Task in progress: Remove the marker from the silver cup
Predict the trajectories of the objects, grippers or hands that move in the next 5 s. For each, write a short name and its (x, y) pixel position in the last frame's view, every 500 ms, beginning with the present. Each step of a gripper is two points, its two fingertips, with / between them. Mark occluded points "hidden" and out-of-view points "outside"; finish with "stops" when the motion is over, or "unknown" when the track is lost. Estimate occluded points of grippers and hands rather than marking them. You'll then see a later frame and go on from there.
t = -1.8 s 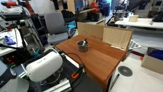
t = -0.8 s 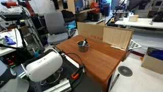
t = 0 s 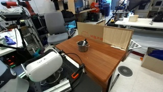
white marker with black cap: (84, 44) (84, 44) (84, 44) (84, 44) (84, 44) (84, 44) (84, 44) (84, 44) (85, 44) (86, 43) (87, 39)
gripper: (66, 10)/(58, 10) (72, 17)/(64, 17) (78, 25)/(69, 26) (84, 29)/(75, 29) (87, 33)/(78, 33) (88, 36)/(80, 36) (89, 40)/(81, 39) (89, 41)/(82, 41) (88, 42)/(86, 42) (88, 42)/(86, 41) (90, 36)/(88, 36)

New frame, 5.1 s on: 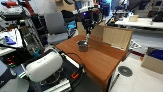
white marker with black cap: (87, 38) (90, 33) (92, 38) (95, 43) (97, 48) (98, 51) (99, 54) stops
gripper: (90, 34)/(88, 34) (93, 29)/(91, 28) (96, 33)/(93, 33) (100, 40)/(97, 40) (101, 46)/(99, 45) (101, 50)/(99, 49) (104, 50)/(100, 49) (107, 49)/(98, 46) (108, 47)/(99, 45) (112, 39)/(102, 37) (111, 29)/(101, 28)

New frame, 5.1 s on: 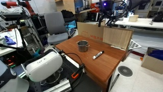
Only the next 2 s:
gripper: (111, 28)/(100, 27) (105, 26)/(95, 26) stops

